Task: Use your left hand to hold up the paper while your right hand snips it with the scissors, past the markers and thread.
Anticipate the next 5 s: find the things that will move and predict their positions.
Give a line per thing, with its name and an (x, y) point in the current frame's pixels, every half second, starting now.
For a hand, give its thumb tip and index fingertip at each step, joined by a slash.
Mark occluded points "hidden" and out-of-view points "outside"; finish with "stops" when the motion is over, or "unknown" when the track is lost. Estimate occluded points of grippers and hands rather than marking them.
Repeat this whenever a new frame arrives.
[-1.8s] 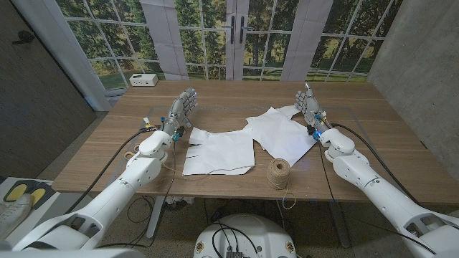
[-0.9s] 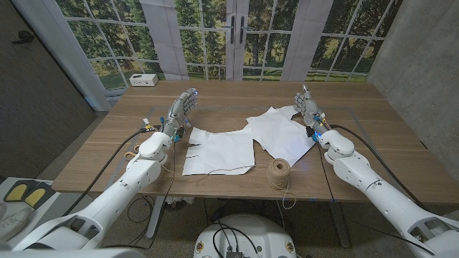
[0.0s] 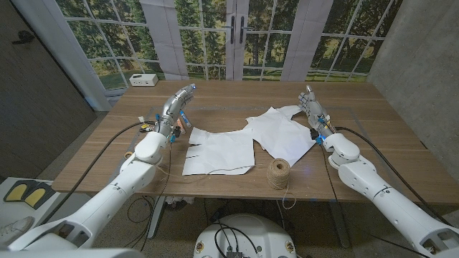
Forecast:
left robot hand: (193, 90)/(194, 85) (193, 90)/(193, 85) (193, 98)/(191, 87) (193, 103)/(190, 90) (194, 106)/(191, 93) (195, 109)/(191, 94) (195, 112)/(190, 96) (191, 116)/(186, 99) (190, 124)/(183, 104) (188, 129)/(179, 108) (183, 134)/(175, 115)
right robot hand: (308, 86)/(301, 94) (302, 87)/(297, 95) (298, 87)/(294, 96) (299, 89)/(295, 97) (300, 89)/(296, 97) (301, 89)/(297, 96) (302, 89)/(298, 96) (303, 89)/(298, 95) (302, 88)/(298, 95) (304, 89)/(299, 95) (308, 88)/(302, 94)

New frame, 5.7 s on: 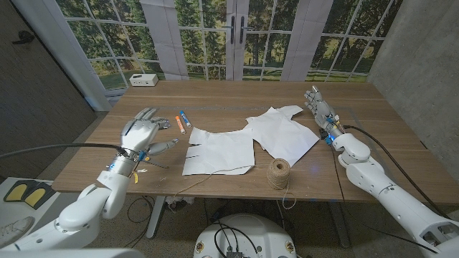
left robot hand: (177, 140)/(171, 125) (176, 144)/(170, 130) (175, 148)/(170, 134) (173, 152)/(168, 138) (168, 157)/(164, 141) (161, 159)/(160, 143) (155, 160)/(158, 145) stops
right robot hand: (313, 87)/(306, 92) (316, 86)/(308, 92) (318, 85)/(310, 91) (321, 83)/(312, 90) (323, 82)/(315, 90) (324, 82)/(316, 90) (326, 82)/(317, 90) (328, 83)/(319, 90) (330, 83)/(320, 91) stops

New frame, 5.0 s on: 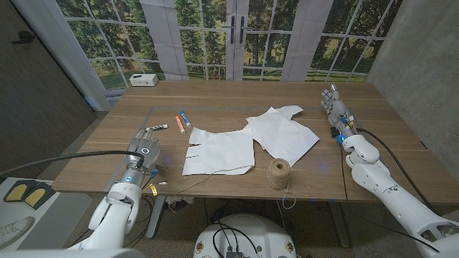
right robot hand: (333, 85)/(323, 92) (334, 85)/(324, 92) (334, 86)/(325, 93) (335, 87)/(325, 94) (336, 87)/(326, 94) (337, 87)/(327, 94) (338, 87)/(328, 94) (341, 88)/(330, 95) (343, 89)/(332, 96) (346, 90)/(334, 97) (348, 90)/(336, 98)

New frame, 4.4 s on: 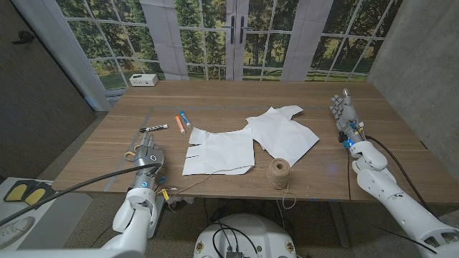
right robot hand: (346, 90)/(334, 97) (348, 90)/(336, 97) (349, 91)/(337, 98) (351, 91)/(338, 98) (353, 92)/(340, 99) (355, 92)/(342, 100) stops

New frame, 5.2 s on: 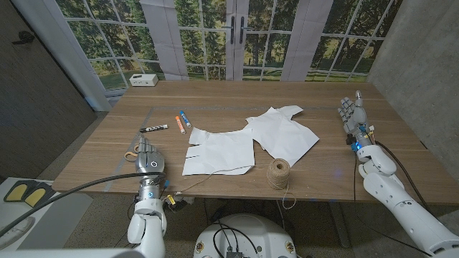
scissors with orange and grey handles: (143, 158) (142, 159) (143, 158) (144, 158) (149, 157) (153, 156) (158, 156) (162, 156) (166, 153) (170, 151) (174, 150)
left robot hand: (149, 163)/(153, 154) (147, 163)/(149, 153) (147, 163)/(149, 154) (149, 163)/(151, 154) (152, 162)/(154, 155) (155, 162)/(158, 155) (159, 161)/(163, 155) (163, 160)/(167, 155) (167, 158)/(171, 153) (171, 157)/(175, 153) (174, 158)/(178, 153)

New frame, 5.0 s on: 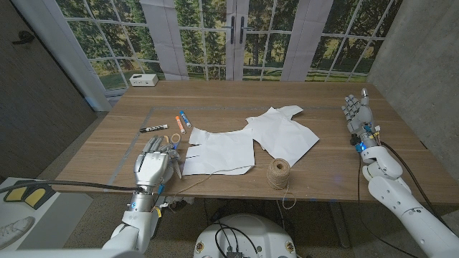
scissors with orange and grey handles: (174, 150) (176, 149) (178, 146) (182, 143) (188, 137) (191, 132) (190, 128) (191, 126) (191, 125) (189, 125) (187, 127)
left robot hand: (174, 158)/(178, 153) (176, 156)/(180, 153) (179, 155)/(183, 151) (183, 152)/(187, 149) (188, 148)/(192, 145) (191, 145)/(195, 142) (191, 142)/(196, 138) (192, 141)/(196, 136) (192, 140)/(196, 135) (190, 140)/(195, 134) (188, 143)/(193, 136)
right robot hand: (364, 89)/(349, 96) (366, 89)/(350, 96) (369, 88)/(352, 94) (373, 85)/(356, 91) (373, 82)/(356, 87) (365, 81)/(349, 85) (357, 83)/(341, 86) (354, 84)/(338, 87) (351, 83)/(336, 87) (350, 82)/(335, 85) (349, 81)/(334, 84)

